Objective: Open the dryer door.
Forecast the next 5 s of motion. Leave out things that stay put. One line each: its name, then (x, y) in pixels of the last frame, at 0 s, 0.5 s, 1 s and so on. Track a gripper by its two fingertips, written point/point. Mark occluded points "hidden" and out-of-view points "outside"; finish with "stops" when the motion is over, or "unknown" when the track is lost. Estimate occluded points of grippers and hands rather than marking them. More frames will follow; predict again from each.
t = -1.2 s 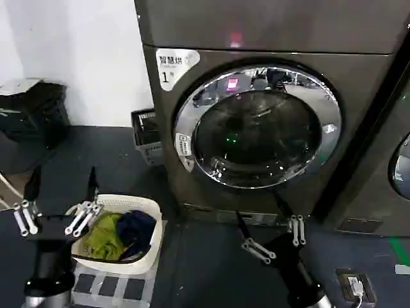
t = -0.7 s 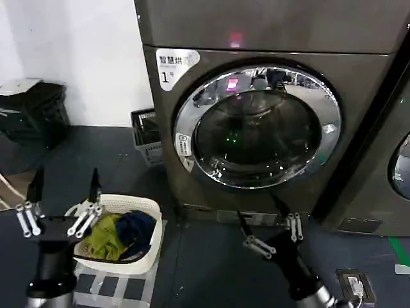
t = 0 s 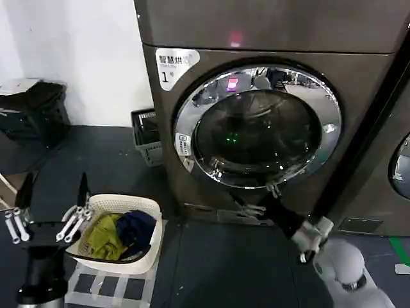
round chrome-rimmed glass dryer door: (258, 127) (258, 127) (258, 127) (257, 129) (259, 139) (266, 158) (272, 172) (279, 178) (304, 190) (362, 208) (389, 204)
left gripper: (31, 171)/(85, 172) (34, 175)/(86, 176) (38, 178)/(90, 179) (45, 179)/(93, 179) (65, 170)/(102, 172) (102, 151)/(128, 161) (154, 150)/(173, 164) (209, 170)/(221, 194) (259, 188)/(268, 216) (312, 207)/(325, 239) (354, 204)/(373, 237)
right gripper: (230, 193)/(263, 168) (208, 179)/(232, 154) (188, 168)/(207, 144) (179, 171)/(196, 146) (187, 198)/(198, 170) (210, 242)/(211, 207) (249, 261)/(247, 223) (295, 241)/(301, 205) outside outside outside

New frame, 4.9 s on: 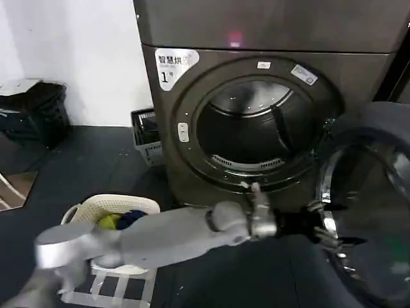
round chrome-rimmed glass dryer door: (387, 206) (396, 196) (397, 189) stops
left gripper: (348, 207)/(366, 241) (371, 190)/(393, 221) (363, 168)/(386, 203) (347, 162)/(374, 198) (252, 158)/(275, 189) (172, 180)/(187, 208) (118, 196)/(127, 225) (79, 205)/(82, 234) (69, 206)/(69, 235) (68, 208)/(69, 237) (66, 208)/(66, 237)

